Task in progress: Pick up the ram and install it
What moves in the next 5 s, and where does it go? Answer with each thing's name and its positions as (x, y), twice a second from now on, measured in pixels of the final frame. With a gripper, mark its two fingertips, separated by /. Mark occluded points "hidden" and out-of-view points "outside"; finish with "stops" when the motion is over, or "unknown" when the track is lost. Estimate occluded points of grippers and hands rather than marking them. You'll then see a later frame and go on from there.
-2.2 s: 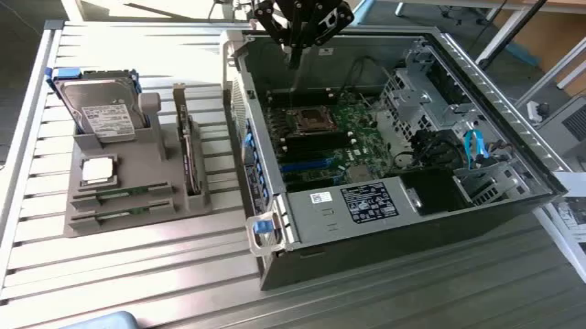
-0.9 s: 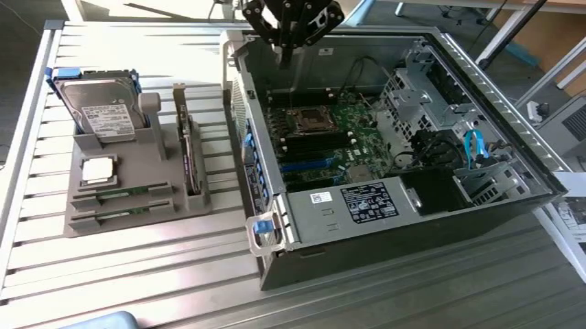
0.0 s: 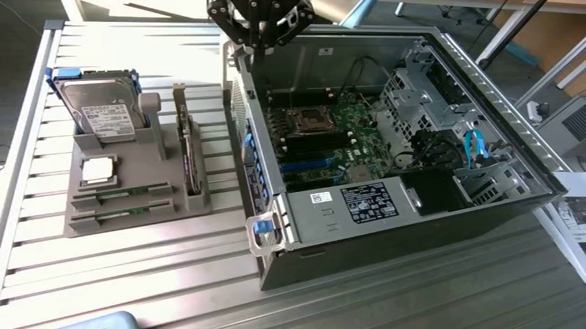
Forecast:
black gripper: (255, 69)/(260, 69) (240, 69)/(245, 69) (226, 70)/(232, 70) (214, 70)/(220, 70) (202, 71)/(208, 71) (187, 72)/(193, 72) (168, 73)/(175, 73) (152, 74)/(158, 74) (136, 75)/(142, 75) (120, 75)/(126, 75) (107, 76)/(113, 76)

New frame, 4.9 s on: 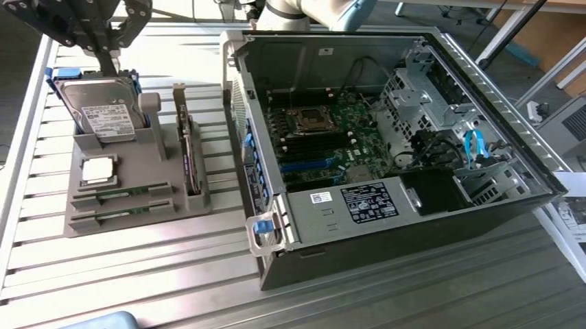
black gripper: (107, 76)/(114, 76) (105, 77)/(112, 77) (104, 78)/(110, 78) (103, 82)/(109, 82) (102, 89)/(109, 88) (101, 97)/(108, 96) (100, 104)/(108, 103) (100, 111)/(108, 110) (100, 118)/(107, 118) (99, 126)/(107, 125) (99, 130)/(107, 129)

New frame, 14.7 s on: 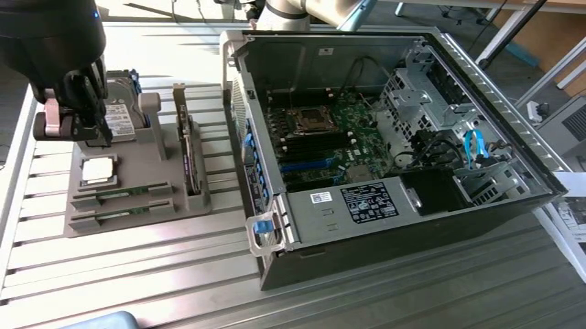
black gripper: (105, 143)/(107, 137) (102, 149)/(108, 133) (101, 152)/(108, 132) (101, 152)/(108, 132) (102, 155)/(109, 135) (104, 158)/(110, 138) (105, 161)/(111, 141) (107, 164)/(112, 144) (107, 168)/(112, 148) (108, 172)/(112, 152) (108, 177)/(113, 157)

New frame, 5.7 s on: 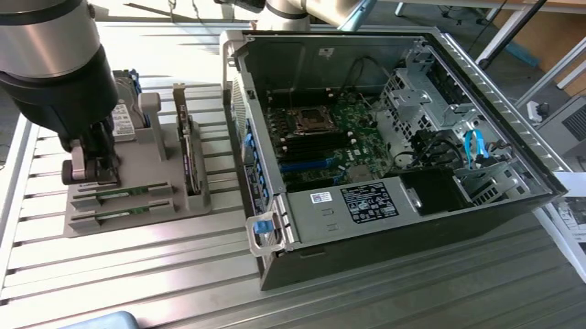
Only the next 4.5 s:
black gripper: (109, 183)/(114, 163) (110, 186)/(114, 166) (111, 189)/(114, 169) (112, 191)/(115, 172) (113, 193)/(116, 174) (114, 195)/(117, 177) (116, 198)/(119, 180) (118, 201)/(120, 183) (119, 204)/(122, 186) (120, 207)/(123, 188)

